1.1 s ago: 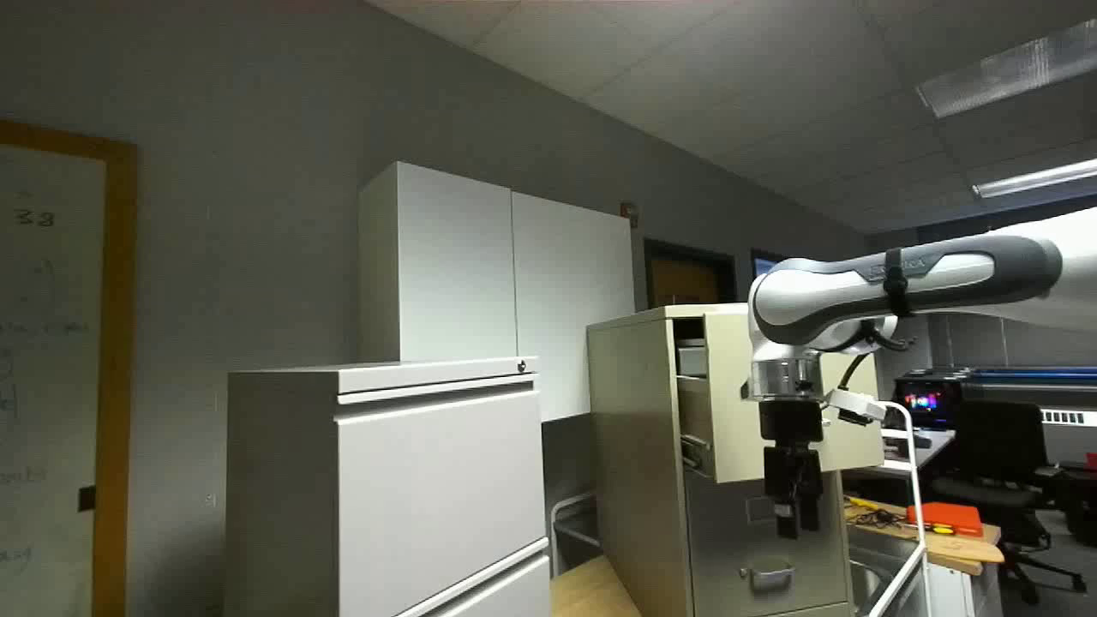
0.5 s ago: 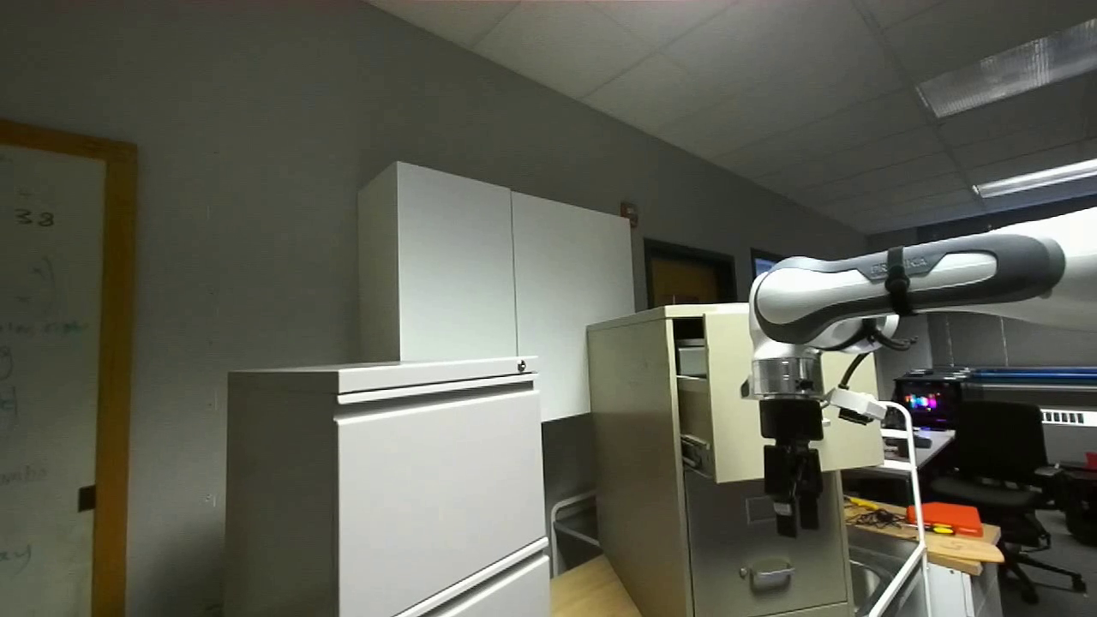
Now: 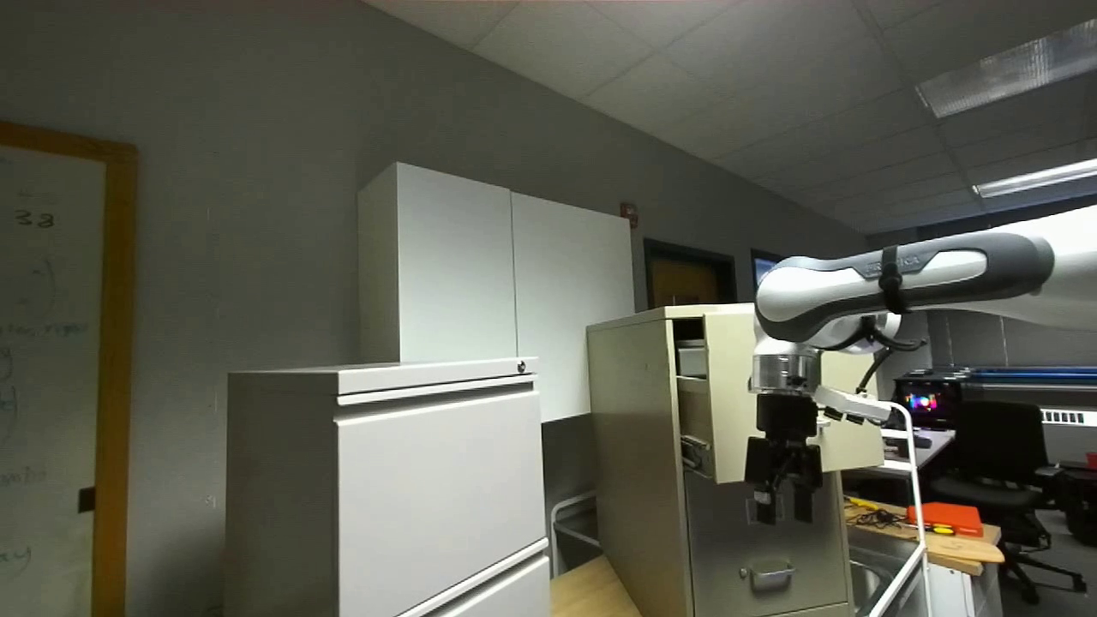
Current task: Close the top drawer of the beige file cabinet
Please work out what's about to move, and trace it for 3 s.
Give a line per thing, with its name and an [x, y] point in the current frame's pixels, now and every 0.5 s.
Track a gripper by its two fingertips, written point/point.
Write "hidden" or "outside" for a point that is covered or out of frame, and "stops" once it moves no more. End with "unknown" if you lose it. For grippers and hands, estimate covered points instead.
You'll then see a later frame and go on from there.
beige file cabinet drawer: [780, 394] [780, 394] [779, 394] [778, 394] [772, 392] [763, 389] [756, 388]
gripper: [801, 520]/[767, 522] [775, 472]/[730, 463] [756, 428]/[731, 420] [742, 395]/[742, 395] [739, 389]/[739, 389] [739, 382]/[739, 382] [726, 380]/[726, 380]

